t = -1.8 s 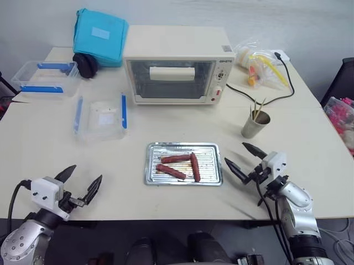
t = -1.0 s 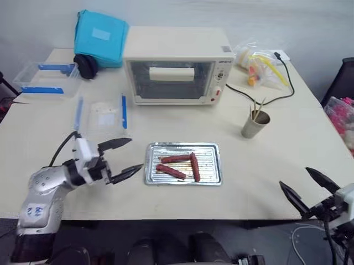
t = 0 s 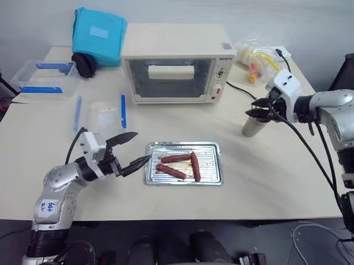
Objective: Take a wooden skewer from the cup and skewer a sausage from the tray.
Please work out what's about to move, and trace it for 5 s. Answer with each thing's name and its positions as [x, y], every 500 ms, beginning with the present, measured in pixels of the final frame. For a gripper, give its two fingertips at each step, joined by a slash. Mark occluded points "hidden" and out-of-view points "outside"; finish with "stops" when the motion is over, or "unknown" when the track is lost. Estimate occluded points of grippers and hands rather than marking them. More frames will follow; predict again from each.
wooden skewer: [254, 115] [251, 114] [250, 114] [254, 88] [246, 66] [212, 59] [206, 58] [198, 55] [160, 82] [110, 123] [103, 138]
left gripper: [138, 133]/[152, 155] [137, 135]/[152, 156] [137, 134]/[152, 155] [140, 130]/[155, 151] [151, 114]/[168, 134] [176, 66]/[199, 80] [194, 52]/[207, 59] [195, 51]/[199, 53] [159, 78]/[162, 81] [113, 118]/[115, 121] [107, 133]/[109, 136]
right gripper: [245, 113]/[251, 104] [244, 113]/[251, 104] [242, 112]/[244, 110] [248, 81]/[249, 79] [241, 54]/[243, 52] [212, 42]/[214, 39] [210, 36]/[211, 33] [210, 44]/[210, 39] [227, 107]/[231, 94] [242, 171]/[250, 150] [210, 172]/[221, 153]

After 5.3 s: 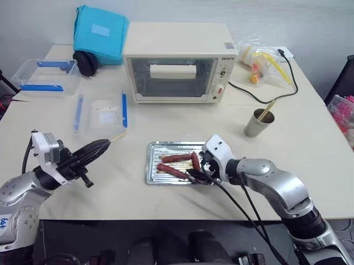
wooden skewer: [104, 145] [106, 145] [112, 149] [132, 170] [146, 173] [148, 173] [144, 172] [150, 173] [156, 174] stops
red sausage: [196, 166] [199, 163] [198, 161] [198, 157] [195, 165] [194, 165] stops
left gripper: [108, 140]/[111, 142] [111, 139]/[113, 141] [117, 144]/[118, 147] [136, 167]/[137, 170] [150, 169]/[150, 173] [152, 169]/[153, 173] [149, 169]/[149, 173] [154, 170]/[154, 173] [160, 171]/[160, 174] stops
right gripper: [186, 170]/[199, 153] [192, 166]/[197, 157] [192, 163]/[196, 155] [191, 160]/[193, 153] [189, 170]/[188, 163] [188, 171]/[186, 164] stops

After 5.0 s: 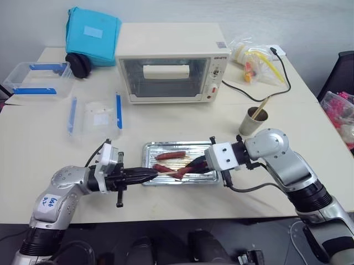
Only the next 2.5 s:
wooden skewer: [154, 174] [165, 169] [171, 165] [152, 162] [92, 122] [91, 104]
red sausage: [193, 168] [195, 164] [199, 161] [177, 153] [104, 97] [93, 83]
left gripper: [158, 172]/[158, 175] [169, 167]/[170, 170] [176, 162]/[176, 166] [155, 159]/[156, 162] [91, 117]/[94, 119] [90, 99]/[93, 100]
right gripper: [187, 172]/[185, 166] [189, 169]/[187, 163] [191, 167]/[189, 160] [206, 175]/[203, 153] [220, 139]/[233, 109] [212, 136]/[229, 105]

